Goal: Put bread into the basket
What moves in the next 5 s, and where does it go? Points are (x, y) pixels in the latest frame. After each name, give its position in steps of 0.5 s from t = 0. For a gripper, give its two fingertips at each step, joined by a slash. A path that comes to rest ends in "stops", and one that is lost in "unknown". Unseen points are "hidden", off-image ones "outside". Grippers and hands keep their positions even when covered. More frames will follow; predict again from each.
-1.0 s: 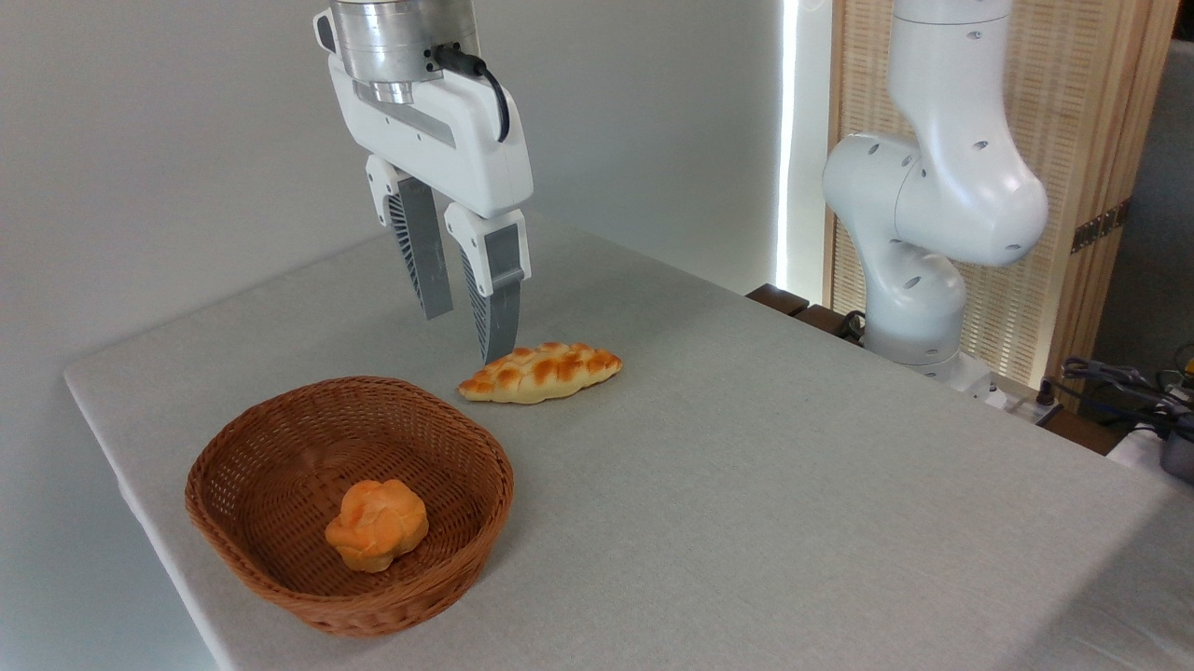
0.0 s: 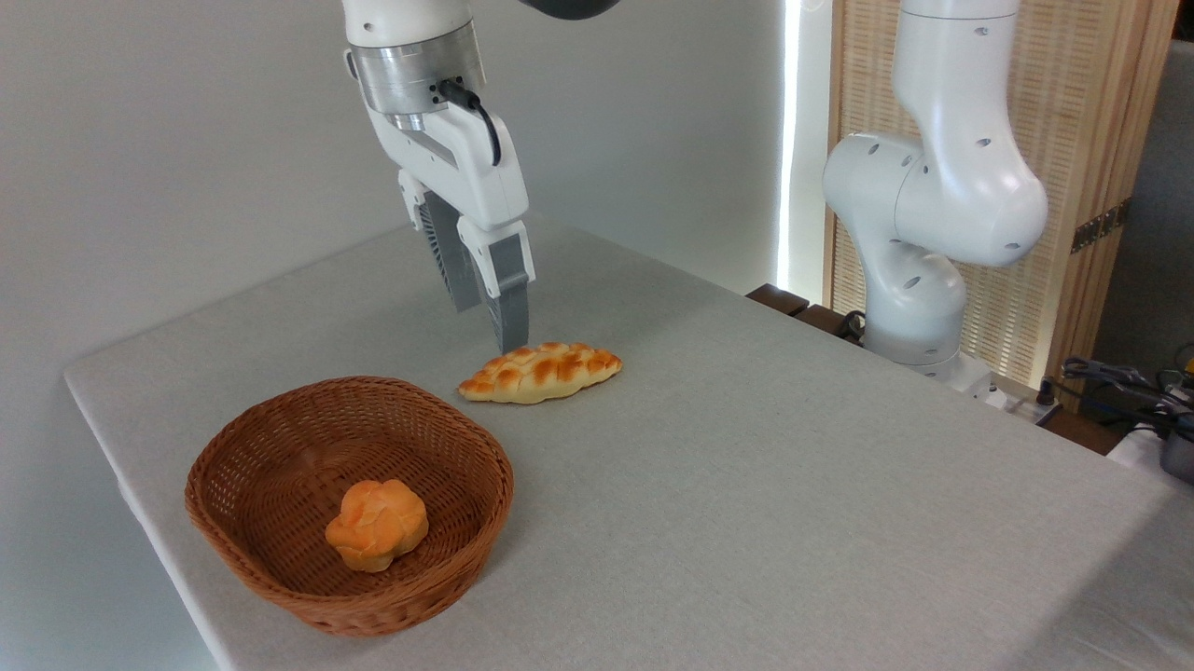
long golden bread: (541, 373) (541, 373) (541, 373) (541, 372) (541, 371) (502, 319) (367, 391) (336, 440) (336, 476) (336, 490) (336, 490)
robot gripper: (466, 309)/(515, 352) (496, 332)/(516, 376) (516, 350)/(519, 395) (521, 356)/(524, 396) (525, 361)/(527, 389) (489, 311)/(491, 336) (365, 385)/(366, 412) (321, 408)/(332, 444) (302, 411)/(325, 456) (352, 360)/(397, 408) (416, 318)/(477, 364)

